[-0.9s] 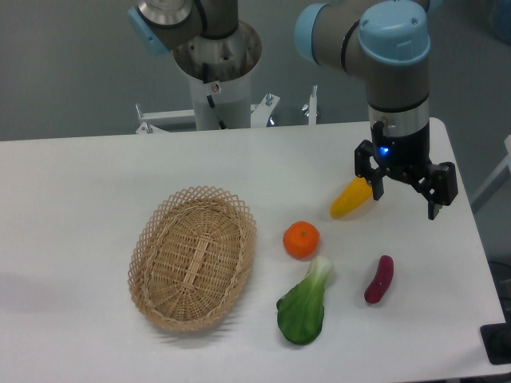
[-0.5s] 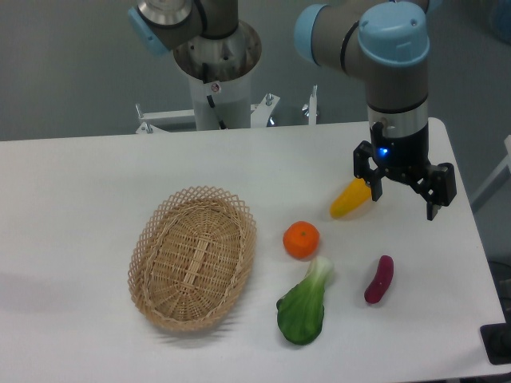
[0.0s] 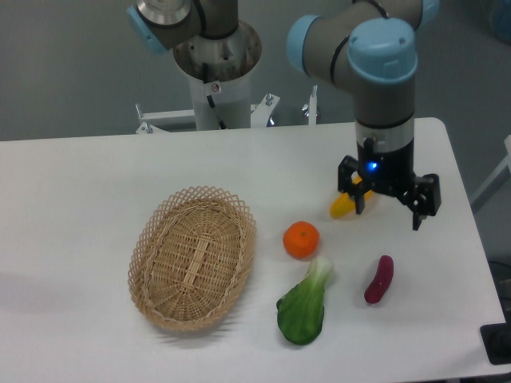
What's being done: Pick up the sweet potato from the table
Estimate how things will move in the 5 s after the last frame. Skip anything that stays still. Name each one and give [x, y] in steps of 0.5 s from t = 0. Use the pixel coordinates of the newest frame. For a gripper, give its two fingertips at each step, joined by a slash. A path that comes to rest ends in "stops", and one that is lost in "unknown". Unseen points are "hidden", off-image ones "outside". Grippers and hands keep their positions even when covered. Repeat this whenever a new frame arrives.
purple sweet potato: [379, 279] [379, 279] [379, 279] [379, 279] [379, 279] [379, 279] [379, 278] [377, 268] [375, 259] [352, 243] [349, 244]
gripper: [415, 223]/[364, 208] [367, 265]/[316, 256] [356, 289]/[311, 271] [394, 292]/[352, 272] [398, 288]/[358, 268] [398, 289]/[358, 270] [388, 289]/[373, 282] [390, 288]/[384, 285] [386, 270]/[378, 267] [359, 250]/[349, 248] [355, 251]/[346, 249]

